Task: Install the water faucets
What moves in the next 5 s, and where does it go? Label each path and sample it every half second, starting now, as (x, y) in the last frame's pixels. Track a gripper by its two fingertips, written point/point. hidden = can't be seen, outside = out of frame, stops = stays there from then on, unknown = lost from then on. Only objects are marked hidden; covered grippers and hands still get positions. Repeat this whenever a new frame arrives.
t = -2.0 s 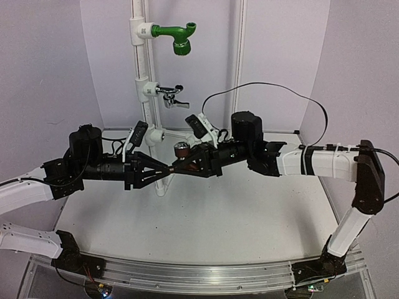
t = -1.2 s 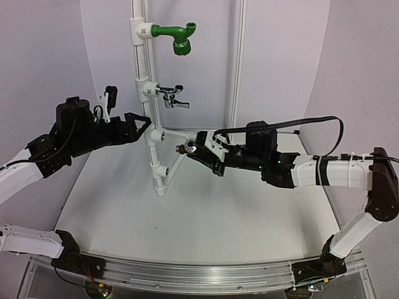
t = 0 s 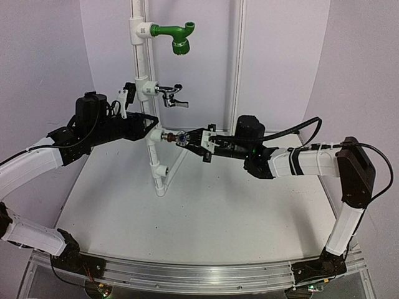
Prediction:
brown faucet: (179, 138) (178, 136) (175, 136) (173, 136) (171, 135) (171, 135) (170, 135) (170, 134) (171, 133) stops
green faucet: (176, 36) (176, 36) (173, 36) (171, 36) (169, 36) (167, 36) (165, 36) (163, 36) stops
chrome faucet: (171, 96) (171, 96) (169, 96) (167, 96) (165, 96) (164, 96) (162, 95) stops
robot's left gripper: (148, 118)/(156, 119) (148, 118)/(156, 119) (147, 118)/(155, 119) (145, 118)/(153, 118) (144, 117)/(152, 118) (143, 117)/(151, 118) (142, 117)/(150, 117) (140, 117)/(148, 117) stops
robot's right gripper: (173, 142)/(174, 134) (171, 140)/(172, 132) (167, 141)/(169, 134) (165, 142)/(167, 134) (163, 139)/(165, 132) (163, 139)/(164, 131) (160, 138)/(162, 131) (158, 137)/(162, 131) (159, 134)/(163, 130) (159, 132)/(163, 132) (159, 130)/(162, 133)

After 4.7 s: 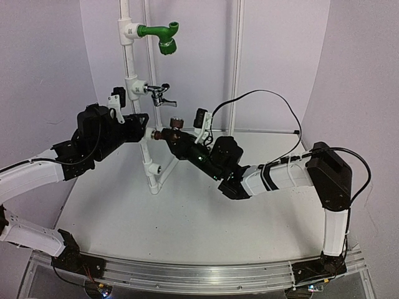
brown faucet: (171, 131) (171, 130) (170, 130) (170, 132) (173, 136) stops
robot's right gripper: (159, 131)/(162, 132) (160, 129)/(162, 134) (160, 128)/(161, 134) (157, 130)/(160, 143) (180, 138)/(193, 151) (192, 161)/(201, 132) (182, 155)/(187, 130) (176, 146)/(180, 127) (171, 145)/(174, 131) (168, 145)/(169, 137) (165, 143)/(165, 136)

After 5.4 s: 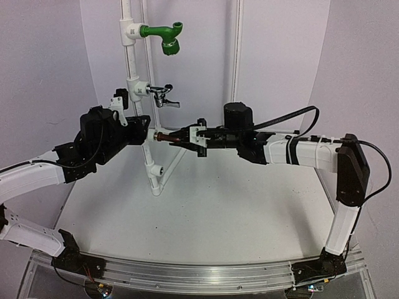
brown faucet: (174, 138) (173, 138) (171, 136) (173, 135) (176, 138) (180, 141) (182, 143) (182, 143) (182, 143) (180, 140) (177, 136)
green faucet: (165, 36) (164, 35) (160, 34) (165, 34) (170, 35) (175, 36) (178, 36) (178, 36) (178, 36) (176, 36) (173, 36)
chrome faucet: (162, 96) (161, 94) (159, 91) (163, 91) (166, 93) (170, 95) (172, 97) (172, 97) (172, 97) (170, 96) (168, 96)
robot's right gripper: (166, 143)/(166, 136) (163, 137)/(164, 132) (162, 127)/(162, 130) (167, 124)/(166, 132) (194, 123)/(192, 146) (211, 137)/(220, 112) (202, 155)/(202, 130) (183, 151)/(182, 131) (173, 151)/(171, 137) (168, 144)/(167, 137) (165, 143)/(165, 134)

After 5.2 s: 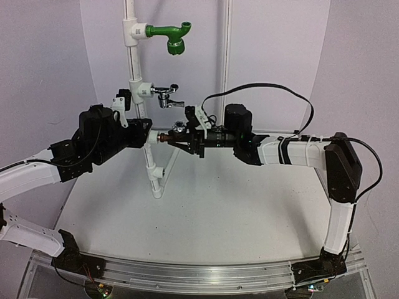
brown faucet: (176, 134) (175, 133) (175, 133) (180, 136) (182, 136) (183, 137) (183, 137) (182, 138) (180, 140) (178, 142) (181, 144)
robot's right gripper: (163, 141)/(163, 134) (161, 132)/(162, 134) (162, 125)/(163, 137) (189, 117)/(194, 132) (197, 142)/(201, 114) (191, 150)/(189, 120) (183, 149)/(180, 123) (172, 141)/(171, 137) (171, 139)/(171, 134) (168, 132)/(169, 134) (167, 118)/(169, 136)

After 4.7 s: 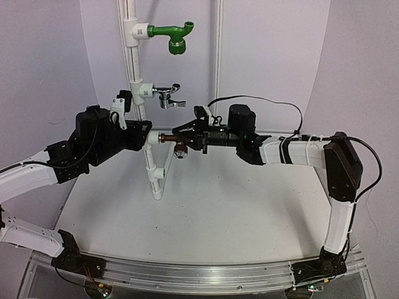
brown faucet: (178, 143) (182, 144) (183, 145) (184, 145) (184, 145) (185, 145) (185, 145) (182, 140) stops
green faucet: (173, 35) (179, 36) stops
robot's right gripper: (167, 131)/(168, 135) (175, 109)/(177, 129) (198, 118)/(206, 114) (198, 156)/(198, 121) (187, 171)/(181, 138) (183, 163)/(175, 142) (176, 158)/(174, 148) (172, 150)/(173, 136) (168, 126)/(170, 123) (176, 117)/(177, 128) (195, 116)/(209, 113)

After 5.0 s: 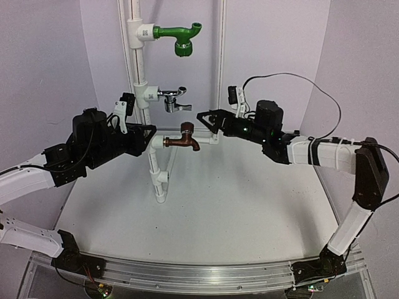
brown faucet: (184, 138) (184, 138) (185, 138) (183, 140) (180, 145) (175, 144) (176, 145) (176, 144) (175, 141) stops
green faucet: (180, 37) (180, 37) (181, 37) (179, 37) (176, 37) (171, 36) stops
chrome faucet: (173, 100) (173, 100) (174, 99) (173, 99) (170, 99) (166, 97) stops
robot's left gripper: (146, 128)/(154, 130) (147, 128)/(155, 129) (147, 128)/(155, 129) (147, 128)/(155, 129) (146, 128)/(154, 129) (138, 126)/(147, 126) stops
robot's right gripper: (194, 115)/(207, 116) (199, 161)/(200, 126) (187, 159)/(187, 130) (182, 143)/(182, 131) (178, 148)/(179, 142) (170, 136)/(168, 142) (190, 126)/(191, 133) (178, 167)/(180, 130) (174, 160)/(172, 139) (171, 146)/(172, 139) (168, 136)/(169, 139)

